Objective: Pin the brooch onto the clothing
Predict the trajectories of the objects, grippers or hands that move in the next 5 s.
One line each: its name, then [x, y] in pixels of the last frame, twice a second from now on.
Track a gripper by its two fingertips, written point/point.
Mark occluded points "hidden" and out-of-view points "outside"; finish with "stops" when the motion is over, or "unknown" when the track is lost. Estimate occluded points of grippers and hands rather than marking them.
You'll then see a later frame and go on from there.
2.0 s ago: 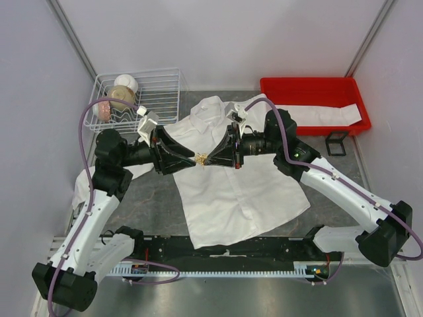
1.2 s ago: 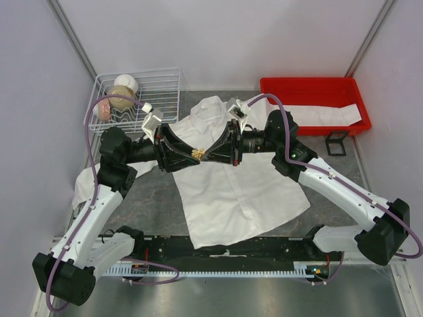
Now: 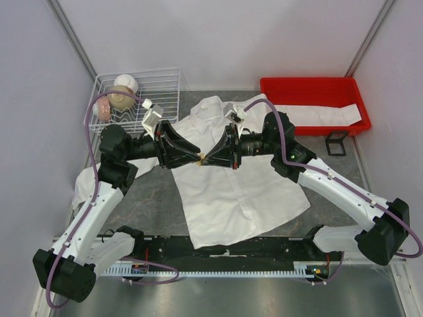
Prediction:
gold brooch: [201, 158] [200, 157] [197, 149] [191, 138] [188, 134] hidden hidden [183, 157] hidden hidden hidden
white shirt: [226, 171] [226, 171] [226, 171] [226, 171] [226, 173] [227, 177] stops
robot's left gripper: [200, 150]/[200, 156] [200, 151]/[200, 157] [200, 153]/[200, 153] [192, 134]/[192, 134] [187, 134]/[187, 134] [178, 135]/[178, 135] [180, 150]/[180, 150] [182, 154]/[182, 154] [182, 156]/[182, 156] [182, 155]/[182, 155] [186, 153]/[186, 153]
robot's right gripper: [202, 161]/[202, 161] [201, 160]/[201, 160] [203, 160]/[203, 150] [211, 158]/[216, 146] [204, 161]/[207, 153] [199, 164]/[200, 157] [204, 179]/[205, 169] [199, 158]/[196, 149] [197, 167]/[194, 161] [196, 165]/[196, 165] [196, 163]/[196, 163]

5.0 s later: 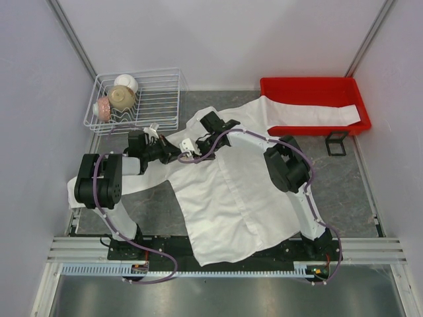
robot's left gripper: [186, 153]/[186, 153] [188, 152]/[188, 152] [189, 154]/[189, 154] [189, 155]/[189, 155] [190, 157]/[190, 157] [190, 154]/[190, 154] [190, 155]/[190, 155] [191, 155]/[191, 155] [192, 156]/[192, 156] [192, 157]/[192, 157] [193, 159]/[193, 159]

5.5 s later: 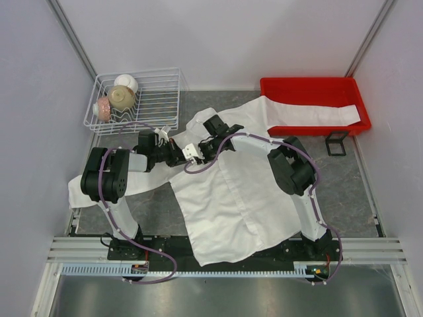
robot's right gripper: [198, 164]/[197, 160] [203, 146]/[201, 139] [211, 175]/[207, 163] [203, 167]/[199, 152] [200, 166]/[197, 150] [200, 169]/[197, 154] [198, 167]/[197, 156] [198, 165]/[197, 157] [201, 168]/[199, 152] [206, 173]/[201, 156] [201, 168]/[199, 152]

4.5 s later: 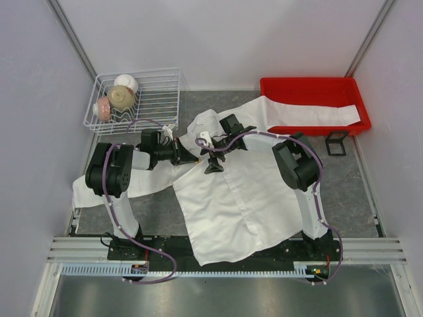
robot's left gripper: [198, 159]/[198, 159] [198, 158]/[198, 158] [198, 158]/[198, 158] [198, 159]/[198, 159] [196, 154]/[199, 153] [187, 150]/[190, 152] [192, 155]/[195, 161] [193, 153]/[194, 159] [196, 156]/[196, 161] [197, 159]/[197, 162] [197, 161]/[197, 161]
robot's right gripper: [205, 173]/[201, 155] [201, 168]/[199, 152] [199, 164]/[198, 156] [199, 163]/[198, 158] [199, 163]/[199, 163] stops

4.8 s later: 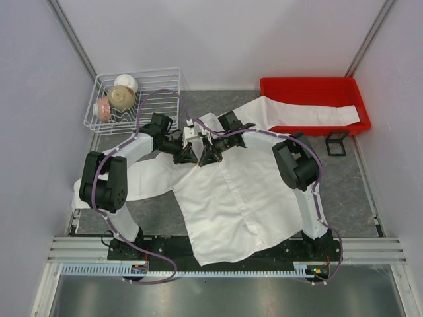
gold brooch: [196, 163] [196, 163] [195, 162] [194, 161] [194, 161] [194, 160] [193, 158] [192, 157] [192, 155] [192, 153] [191, 151]
robot's left gripper: [197, 160]/[198, 161] [197, 161]/[197, 161] [196, 159]/[196, 159] [195, 158]/[195, 158] [195, 158]/[195, 158] [194, 157]/[194, 157] [193, 156]/[193, 156] [178, 135]/[189, 148] [181, 144]/[189, 156] [188, 148]/[193, 159] [190, 149]/[193, 156]
robot's right gripper: [199, 165]/[199, 165] [199, 165]/[199, 165] [198, 164]/[197, 161] [198, 163]/[197, 160] [197, 162]/[197, 158] [197, 162]/[197, 158] [197, 160]/[197, 160] [196, 159]/[196, 159] [197, 158]/[197, 158] [195, 156]/[195, 156] [195, 153]/[195, 153]

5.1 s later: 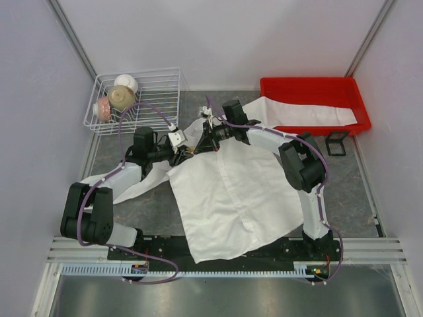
gold brooch: [191, 151] [190, 151] [191, 151] [192, 150] [193, 149] [194, 148] [194, 148] [192, 147] [192, 148] [196, 159] [201, 170]
robot's left gripper: [190, 149]/[193, 155] [191, 150]/[192, 153] [191, 151]/[192, 153] [192, 152]/[192, 153] [193, 150]/[193, 151] [193, 149]/[194, 150] [194, 149]/[195, 150] [193, 148]/[194, 151] [192, 148]/[197, 157] [178, 145]/[184, 156] [168, 145]/[174, 151]
robot's right gripper: [195, 152]/[195, 152] [195, 152]/[195, 152] [195, 152]/[195, 152] [195, 152]/[195, 152] [195, 150]/[195, 150] [196, 149]/[196, 149] [197, 149]/[197, 149] [196, 149]/[196, 149] [194, 148]/[194, 148] [198, 148]/[198, 148] [204, 175]/[201, 160]

